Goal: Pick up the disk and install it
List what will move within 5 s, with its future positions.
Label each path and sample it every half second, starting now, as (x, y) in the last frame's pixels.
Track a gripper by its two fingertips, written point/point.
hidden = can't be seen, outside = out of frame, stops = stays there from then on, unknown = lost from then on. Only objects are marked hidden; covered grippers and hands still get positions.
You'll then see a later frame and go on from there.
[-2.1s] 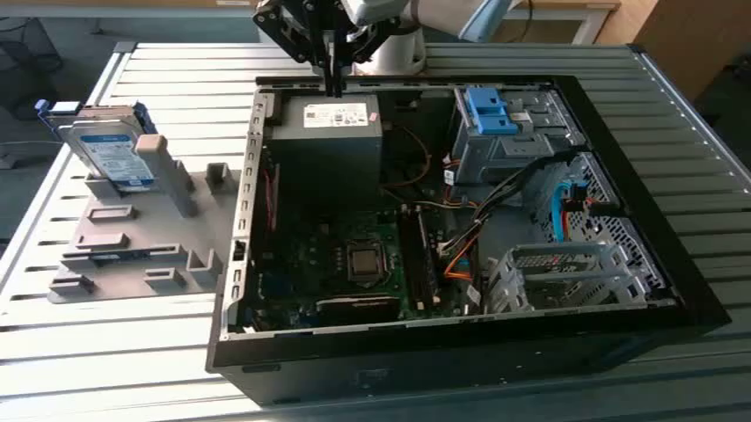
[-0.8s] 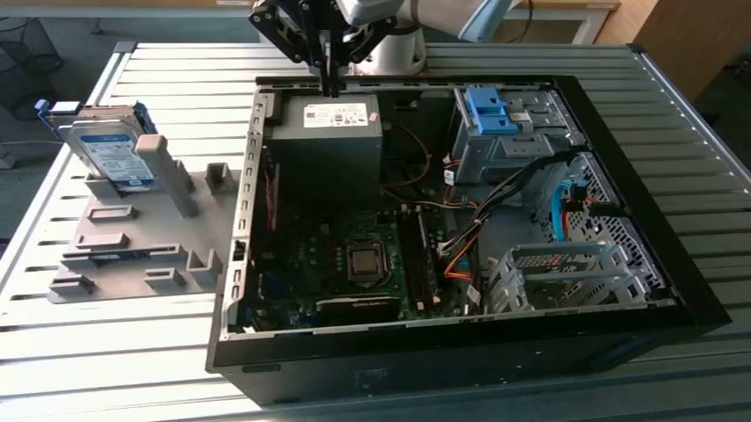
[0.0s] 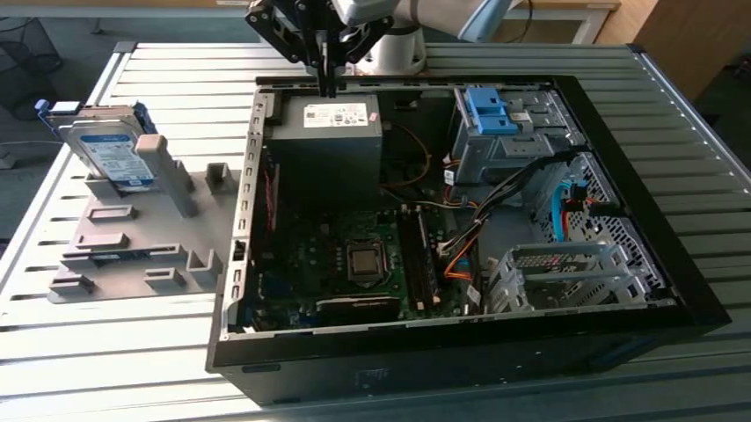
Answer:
gripper: (338, 93)/(332, 93) (336, 93)/(331, 93) (335, 93)/(330, 93) (334, 93)/(329, 93) (333, 93)/(328, 93) (332, 93)/(327, 93) (324, 94)/(319, 94) stops

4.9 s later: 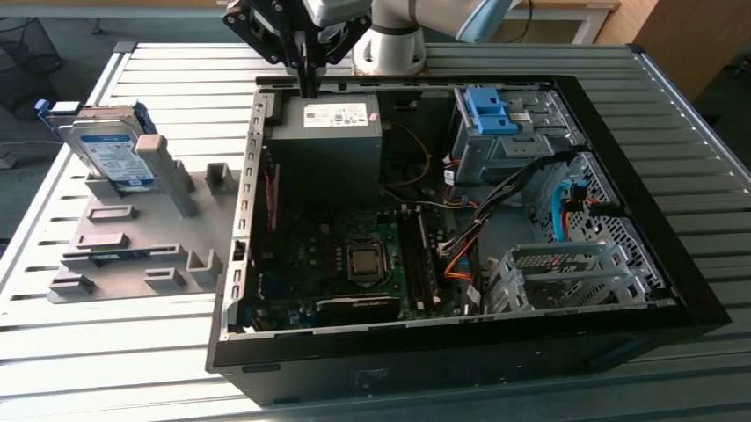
gripper: (320, 94)/(314, 94) (317, 94)/(312, 94) (315, 94)/(309, 94) (313, 95)/(307, 95) (311, 95)/(305, 95) (308, 95)/(303, 95) (307, 95)/(302, 95) (305, 95)/(300, 95) stops

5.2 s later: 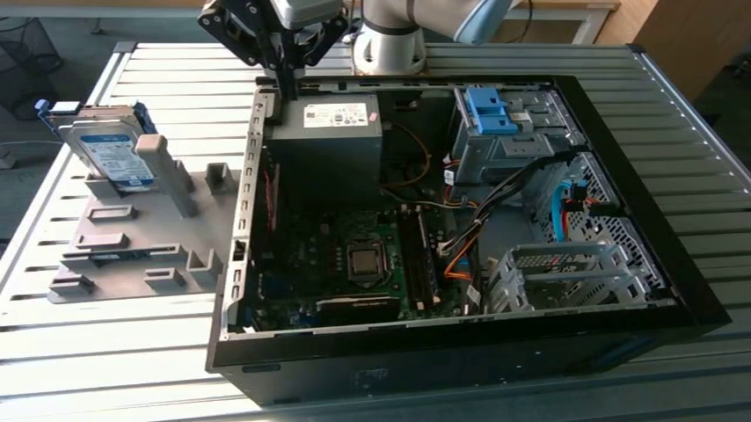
gripper: (300, 96)/(295, 96) (299, 96)/(293, 96) (297, 96)/(292, 96) (296, 96)/(290, 96) (294, 96)/(289, 96) (292, 97)/(287, 96) (291, 97)/(285, 97) (289, 97)/(283, 97) stops

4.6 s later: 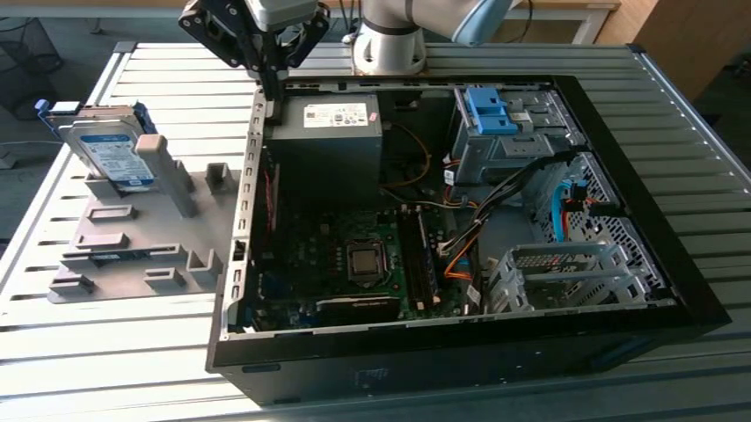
gripper: (285, 97)/(280, 97) (283, 97)/(278, 97) (281, 97)/(276, 97) (279, 98)/(274, 98) (276, 98)/(271, 98) (274, 98)/(269, 98) (272, 98)/(266, 98) (270, 99)/(264, 99) stops

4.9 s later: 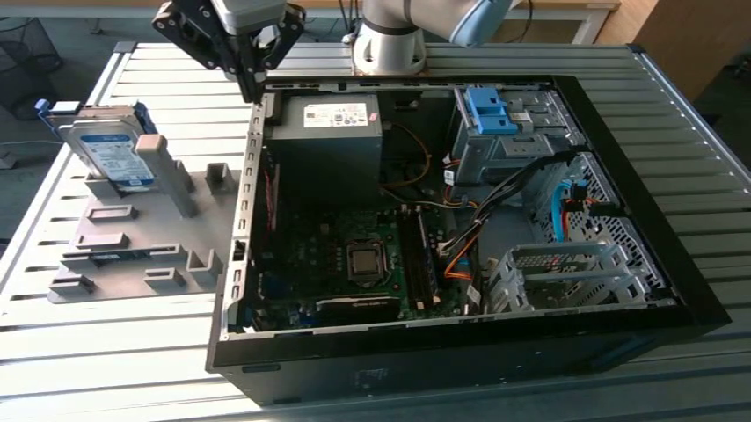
gripper: (265, 99)/(259, 99) (262, 98)/(257, 98) (254, 97)/(249, 97) (246, 96)/(241, 96) (240, 95)/(235, 95) (235, 94)/(230, 94) (227, 93)/(227, 93) (222, 93)/(222, 93) (217, 92)/(217, 92) (213, 92)/(212, 92) (208, 91)/(207, 91)

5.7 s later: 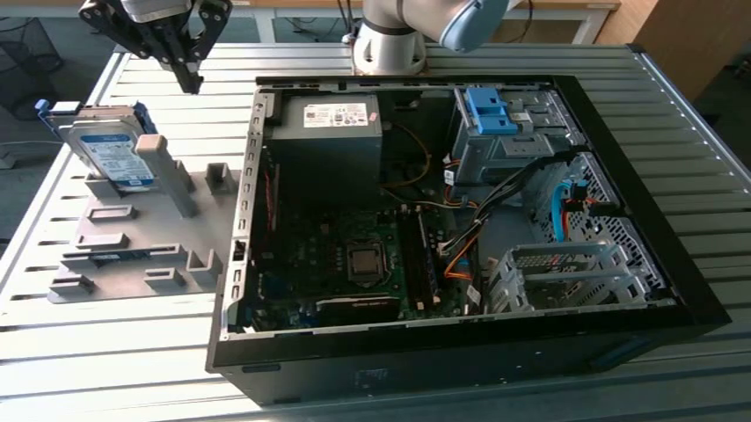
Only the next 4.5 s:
gripper: (201, 89)/(200, 89) (201, 89)/(200, 89) (200, 89)/(200, 89) (197, 88)/(197, 88) (182, 88)/(182, 88) (169, 88)/(169, 88) stops

